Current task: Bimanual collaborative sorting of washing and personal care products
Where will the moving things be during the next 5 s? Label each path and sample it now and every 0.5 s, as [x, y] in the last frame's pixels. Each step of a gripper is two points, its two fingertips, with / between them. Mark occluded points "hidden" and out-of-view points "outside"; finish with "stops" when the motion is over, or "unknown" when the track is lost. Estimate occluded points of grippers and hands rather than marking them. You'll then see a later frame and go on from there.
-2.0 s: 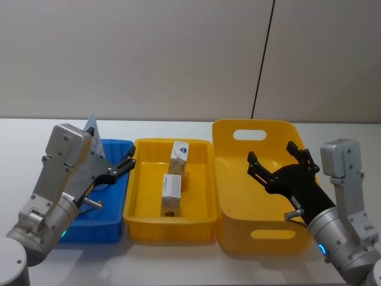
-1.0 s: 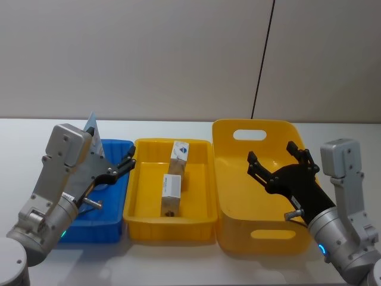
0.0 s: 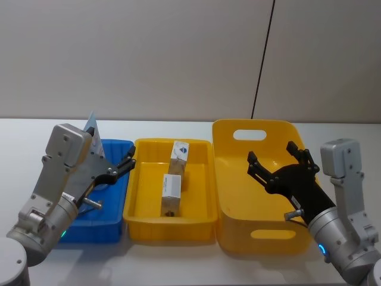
robot's left gripper: [92, 129]/[131, 149] [92, 129]/[131, 149] [82, 131]/[121, 149] [52, 144]/[95, 159] [46, 150]/[89, 165] [51, 155]/[93, 167] [44, 154]/[85, 164] [48, 155]/[88, 164] [47, 158]/[86, 166] [51, 161]/[78, 166] [58, 164]/[68, 166]

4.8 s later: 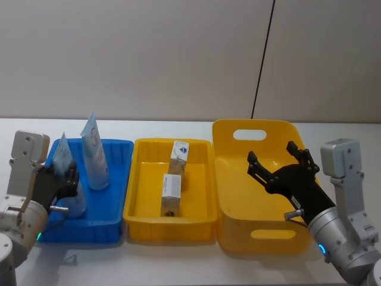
light blue and white tube: [69, 178] [66, 165] [64, 153] [61, 141] [65, 120] [89, 96] [123, 81] [158, 79] [180, 85] [188, 91] [190, 93]
robot's left gripper: [56, 163]/[72, 166] [59, 164]/[68, 165] [65, 147]/[73, 149] [56, 123]/[65, 128] [57, 103]/[65, 109] [85, 77]/[93, 84] [123, 59]/[130, 67] [160, 58]/[166, 66] [181, 70]/[185, 78] [187, 75]/[191, 83] [189, 76]/[192, 84]
robot's right gripper: [251, 154]/[290, 143] [251, 154]/[290, 143] [251, 154]/[290, 143] [251, 154]/[290, 143] [251, 154]/[290, 143] [251, 154]/[290, 143] [251, 154]/[290, 143] [251, 154]/[290, 143] [251, 154]/[290, 143] [251, 154]/[290, 143] [244, 151]/[281, 138]

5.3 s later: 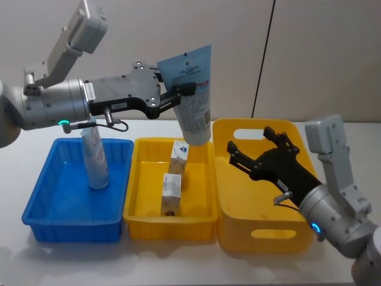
light blue and white tube: [190, 94] [190, 94] [190, 94] [190, 93] [189, 92] [190, 94] [189, 97] [189, 99] stops
robot's left gripper: [189, 76]/[192, 84] [190, 76]/[193, 84] [189, 76]/[193, 85] [189, 76]/[193, 85] [189, 76]/[193, 84] [189, 76]/[193, 85] [189, 76]/[193, 85] [189, 76]/[193, 85] [190, 76]/[193, 85] [189, 71]/[196, 89] [186, 63]/[200, 97]
robot's right gripper: [229, 144]/[265, 128] [209, 132]/[240, 109] [194, 122]/[218, 90] [186, 106]/[207, 70] [184, 108]/[201, 71] [175, 121]/[190, 84] [172, 120]/[182, 94] [174, 115]/[179, 101] [174, 114]/[178, 103] stops

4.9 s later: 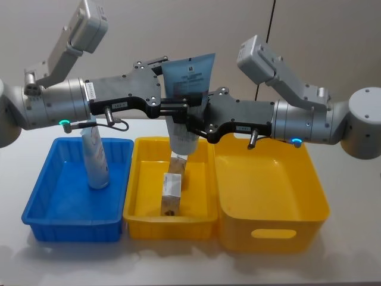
light blue and white tube: [186, 102] [194, 98] [217, 97] [237, 103] [255, 104] [271, 105] [285, 115] [293, 125] [283, 128] [276, 132] [274, 157]
robot's left gripper: [186, 65]/[200, 96] [185, 62]/[200, 99] [184, 62]/[200, 99] [173, 59]/[192, 94] [147, 55]/[172, 87] [118, 62]/[148, 90] [107, 74]/[138, 100] [104, 78]/[136, 103] stops
robot's right gripper: [173, 114]/[177, 105] [180, 108]/[184, 100] [203, 107]/[207, 98] [224, 112]/[229, 104] [242, 111]/[248, 104] [261, 108]/[268, 102] [281, 112]/[289, 108] [286, 127]/[294, 124] [274, 129]/[282, 126] [265, 129]/[279, 124] [255, 132]/[285, 122]

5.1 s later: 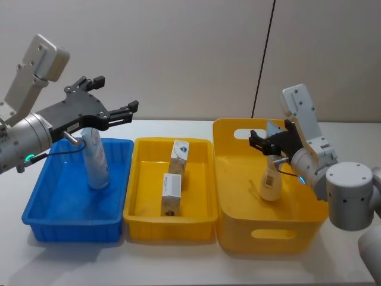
light blue and white tube: [273, 162] [278, 164] [285, 166] stops
robot's right gripper: [254, 133]/[286, 121] [253, 133]/[286, 121] [249, 123]/[283, 110] [236, 121]/[270, 105] [213, 132]/[244, 112] [189, 159]/[218, 137] [172, 183]/[201, 161] [162, 187]/[194, 168] [153, 194]/[186, 175] [152, 192]/[185, 175] [153, 197]/[186, 180]

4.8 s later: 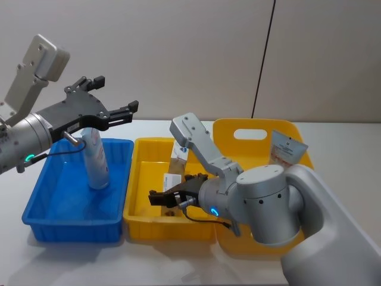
white soap box: [171, 195] [171, 195] [171, 195] [171, 195] [170, 195] [168, 194] [167, 194] [167, 194] [168, 188] [170, 183] [171, 178]
robot's right gripper: [153, 194]/[186, 178] [154, 199]/[187, 183] [153, 202]/[186, 188] [151, 203]/[185, 189] [152, 203]/[184, 189] [159, 200]/[177, 192] [162, 198]/[174, 193] [162, 198]/[173, 194] [163, 198]/[174, 193] [165, 189]/[176, 185] [167, 174]/[178, 169]

